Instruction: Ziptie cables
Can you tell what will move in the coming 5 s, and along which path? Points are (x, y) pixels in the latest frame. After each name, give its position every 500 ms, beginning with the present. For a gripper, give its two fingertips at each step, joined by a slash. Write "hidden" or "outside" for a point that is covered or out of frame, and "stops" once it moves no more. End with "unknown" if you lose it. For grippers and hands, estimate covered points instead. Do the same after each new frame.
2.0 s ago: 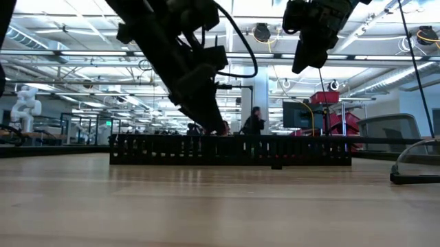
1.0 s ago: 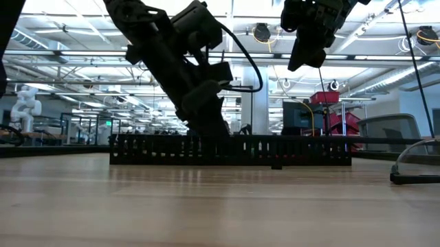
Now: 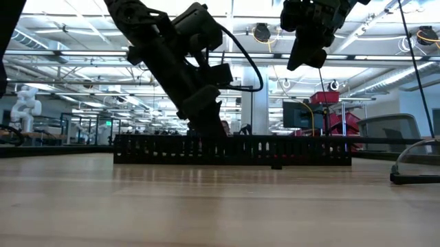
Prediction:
robot's right gripper: (288, 70)/(288, 70) (287, 70)/(287, 70) (285, 68)/(285, 68) (290, 83)/(290, 83) (273, 97)/(273, 97) (258, 129)/(258, 129) (272, 130)/(272, 130) (248, 146)/(248, 146) (242, 128)/(242, 128) (248, 129)/(248, 129) (255, 116)/(255, 116)

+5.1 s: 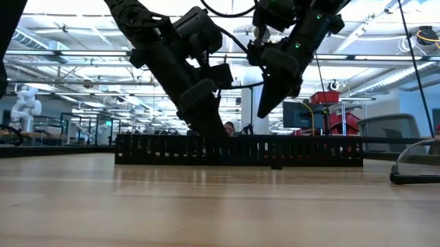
robot's left gripper: (223, 146)/(229, 146) (237, 135)/(246, 130) (236, 145)/(246, 139) (233, 148)/(242, 144) stops
robot's right gripper: (259, 116)/(259, 116) (278, 117)/(278, 117) (280, 117)/(280, 117) (280, 117)/(280, 117) (280, 117)/(280, 117) (272, 114)/(272, 114) (288, 119)/(288, 119) (294, 121)/(294, 121) (301, 136)/(301, 136) (265, 146)/(265, 146) (257, 145)/(257, 145)

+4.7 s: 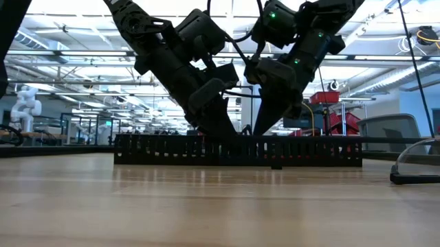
black slotted cable tray: (238, 150) (240, 151) (240, 151) (240, 151) (240, 151) (240, 151) (247, 151) (250, 151) (247, 151) (244, 151) (243, 151)
robot's left gripper: (234, 147)/(239, 146) (234, 147)/(238, 146) (239, 140)/(248, 135) (216, 131)/(212, 123) (198, 149)/(195, 145) (195, 162)/(194, 163) (197, 160)/(199, 162) stops
robot's right gripper: (260, 147)/(260, 147) (257, 145)/(257, 145) (258, 145)/(258, 145) (258, 145)/(258, 145) (258, 145)/(258, 145) (258, 145)/(258, 145) (257, 138)/(257, 138) (282, 111)/(282, 111) (296, 135)/(296, 135) (258, 149)/(258, 149) (255, 139)/(255, 139)

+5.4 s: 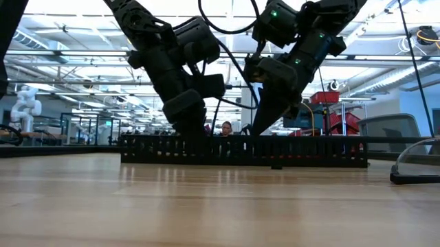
robot's left gripper: (209, 154)/(211, 155) (214, 150)/(216, 152) (221, 142)/(227, 143) (221, 143)/(227, 143) (223, 144)/(226, 146) (229, 141)/(232, 140) (227, 145)/(228, 144) stops
robot's right gripper: (254, 137)/(254, 137) (264, 132)/(264, 132) (269, 131)/(269, 131) (268, 131)/(268, 131) (268, 131)/(268, 131) (268, 130)/(268, 130) (268, 130)/(268, 130) (268, 130)/(268, 130) (274, 121)/(274, 121) (289, 128)/(289, 128) (268, 142)/(268, 142)

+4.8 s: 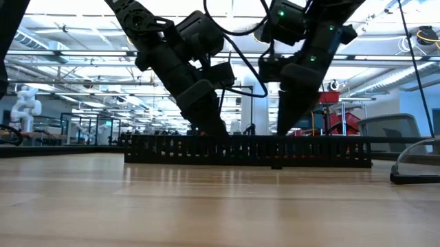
robot's left gripper: (229, 143)/(230, 143) (229, 143)/(230, 143) (231, 142)/(233, 141) (218, 148)/(220, 145) (214, 148)/(213, 146) (221, 145)/(221, 144) (215, 151)/(215, 151) (217, 150)/(217, 148) (221, 147)/(221, 145) stops
robot's right gripper: (281, 140)/(281, 140) (263, 140)/(263, 140) (264, 141)/(264, 141) (264, 141)/(264, 141) (264, 141)/(264, 141) (264, 141)/(264, 141) (264, 141)/(264, 141) (264, 141)/(264, 141) (264, 141)/(264, 141) (264, 138)/(264, 138) (275, 110)/(275, 110)

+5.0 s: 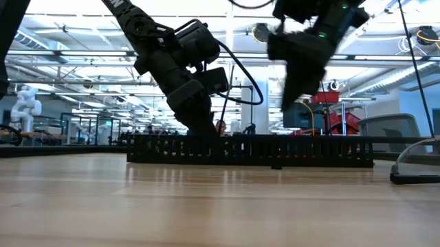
robot's left gripper: (221, 148)/(220, 146) (220, 148)/(220, 146) (220, 148)/(219, 146) (221, 147)/(221, 145) (225, 144)/(229, 138) (205, 136)/(203, 130) (202, 137)/(206, 129) (206, 145)/(207, 143) (200, 150)/(200, 151) (196, 156)/(195, 158) (191, 161)/(189, 164)
robot's right gripper: (275, 110)/(275, 110) (306, 127)/(306, 127) (274, 146)/(274, 146) (262, 136)/(262, 136) (264, 133)/(264, 133) stops

